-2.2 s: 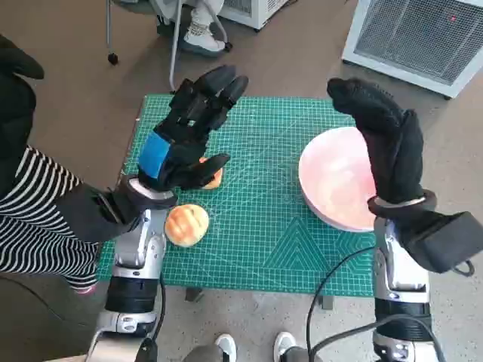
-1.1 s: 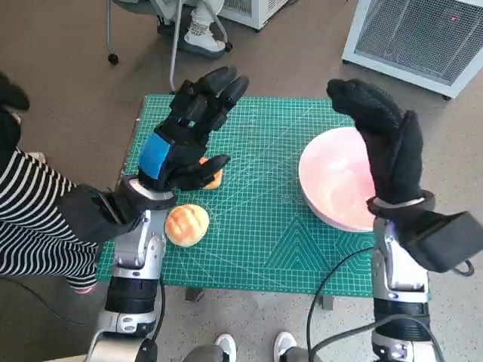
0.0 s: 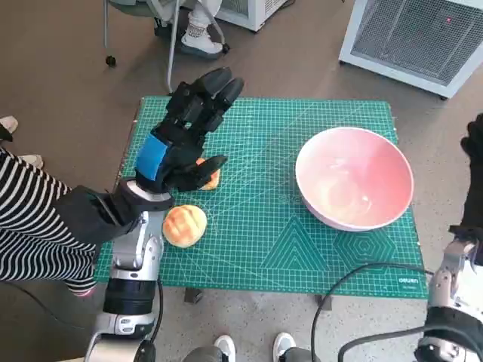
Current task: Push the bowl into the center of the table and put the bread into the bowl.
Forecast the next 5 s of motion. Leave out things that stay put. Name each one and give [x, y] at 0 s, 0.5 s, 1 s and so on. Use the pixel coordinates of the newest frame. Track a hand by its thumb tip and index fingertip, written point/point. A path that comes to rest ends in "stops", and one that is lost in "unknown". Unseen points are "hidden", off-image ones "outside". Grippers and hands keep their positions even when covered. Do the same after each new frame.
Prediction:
pink bowl: [357, 179] [357, 179] [350, 179] [324, 179] [294, 176] [280, 175] [276, 174] stops
left robot hand: [224, 158]/[241, 80] [224, 157]/[240, 79] [223, 158]/[238, 80] [220, 160]/[234, 82] [213, 161]/[227, 85] [208, 163]/[220, 88] [205, 164]/[217, 89] [216, 161]/[227, 85] [229, 157]/[243, 75] [220, 159]/[234, 74] [200, 164]/[211, 82]
right robot hand: [481, 147]/[481, 115] [481, 150]/[458, 129] [470, 149]/[431, 136] [438, 141]/[400, 129] [413, 131]/[374, 117] [405, 116]/[366, 102] [405, 98]/[365, 88] [417, 85]/[371, 68] [417, 101]/[361, 72] [411, 114]/[351, 82] [410, 114]/[350, 82]

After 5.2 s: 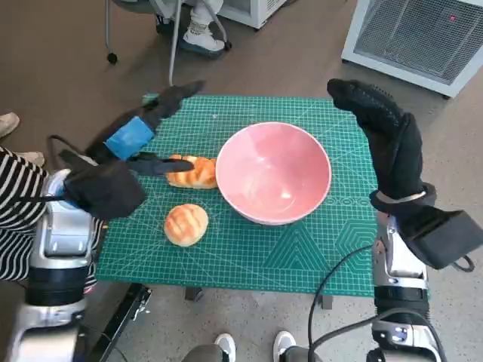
long ridged bread loaf: [194, 172] [194, 172] [194, 172] [194, 172] [194, 172] [194, 174] [194, 175] [189, 159] [189, 94] [231, 88] [275, 130]
left robot hand: [192, 166]/[202, 84] [165, 159]/[177, 82] [175, 172]/[196, 104] [181, 178]/[205, 121] [183, 183]/[204, 143] [182, 187]/[199, 154] [182, 189]/[200, 156] [178, 175]/[193, 141] [171, 114]/[190, 69] [205, 104]/[237, 59] [247, 139]/[284, 103]
right robot hand: [409, 115]/[349, 82] [402, 116]/[347, 85] [404, 116]/[349, 84] [410, 116]/[355, 85] [412, 118]/[359, 86] [414, 119]/[361, 86] [414, 119]/[362, 87] [417, 119]/[363, 87] [418, 120]/[364, 87] [419, 121]/[364, 89] [421, 122]/[366, 90]

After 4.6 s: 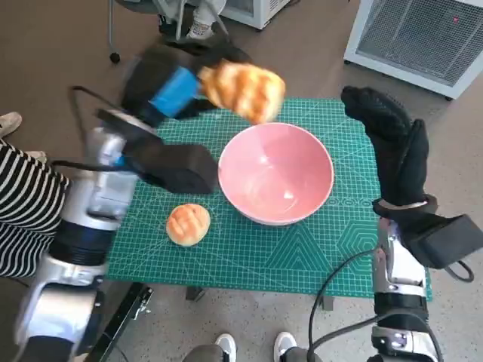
long ridged bread loaf: [241, 90] [275, 136] [276, 160] [273, 178] [273, 184] stops
round bread bun: [186, 225] [186, 225] [186, 225] [186, 225] [186, 225] [186, 225] [186, 225] [186, 225] [185, 222] [182, 213] [184, 175]
left robot hand: [214, 106]/[249, 60] [247, 144]/[285, 110] [247, 160]/[287, 126] [231, 168]/[278, 119] [179, 180]/[226, 120] [149, 206]/[195, 146] [159, 221]/[205, 172] [168, 235]/[215, 198] [173, 239]/[215, 211] [173, 231]/[210, 207] [177, 197]/[215, 163]
right robot hand: [420, 121]/[365, 89] [422, 123]/[367, 91] [427, 126]/[371, 94] [428, 127]/[373, 93] [427, 126]/[372, 93] [421, 126]/[367, 95] [422, 126]/[367, 96] [422, 127]/[367, 96] [426, 129]/[369, 98] [429, 132]/[373, 101] [430, 133]/[374, 103]

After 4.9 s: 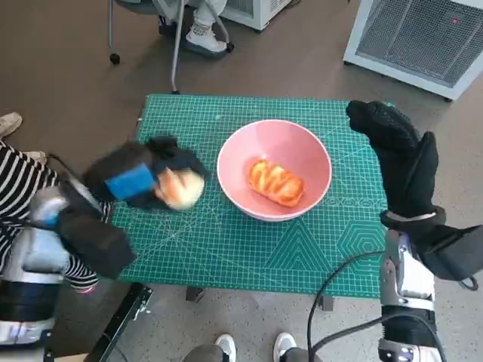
round bread bun: [179, 186] [207, 129] [245, 143] [271, 154] [282, 158] [290, 161] [288, 156] [285, 150] [288, 157] stops
left robot hand: [169, 207]/[208, 176] [209, 157]/[242, 110] [244, 168]/[278, 129] [262, 165]/[293, 122] [256, 141]/[275, 74] [248, 121]/[258, 37] [234, 121]/[245, 40] [219, 121]/[231, 44] [218, 126]/[233, 48] stops
right robot hand: [429, 134]/[374, 103] [432, 133]/[376, 103] [432, 131]/[376, 101] [434, 128]/[377, 98] [438, 123]/[380, 91] [442, 117]/[382, 83] [446, 106]/[383, 71] [450, 96]/[385, 58] [451, 93]/[385, 54] [454, 86]/[387, 48] [451, 84]/[386, 47]

